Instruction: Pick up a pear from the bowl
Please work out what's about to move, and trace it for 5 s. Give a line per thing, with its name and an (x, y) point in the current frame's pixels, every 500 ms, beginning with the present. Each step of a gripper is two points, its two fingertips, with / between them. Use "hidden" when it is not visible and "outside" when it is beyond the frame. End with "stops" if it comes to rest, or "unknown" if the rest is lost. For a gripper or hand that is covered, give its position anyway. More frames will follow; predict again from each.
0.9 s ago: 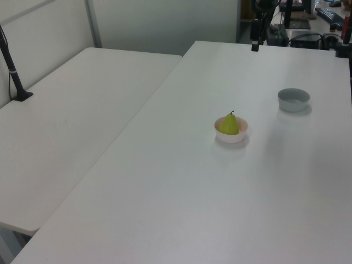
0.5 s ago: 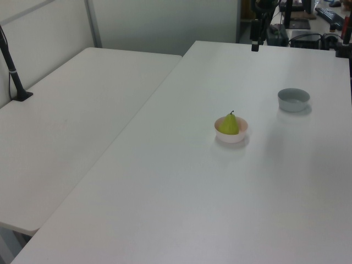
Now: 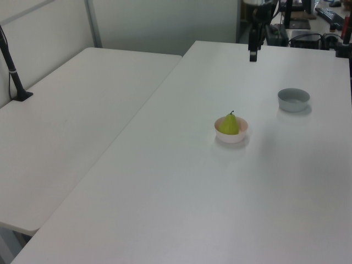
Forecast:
green pear: (229, 125) (229, 125) (229, 125) (229, 125) (229, 125) (230, 125) (231, 100) (232, 88) (231, 91) (231, 97) (232, 97)
gripper: (258, 50)/(253, 61) (242, 83)/(241, 96) (232, 108)/(232, 121) (231, 117)/(232, 130) (230, 118)/(230, 132) (230, 120)/(230, 131) (232, 94)/(232, 104) (239, 68)/(236, 77) (234, 86)/(230, 95) (235, 87)/(231, 99) (234, 68)/(227, 80)

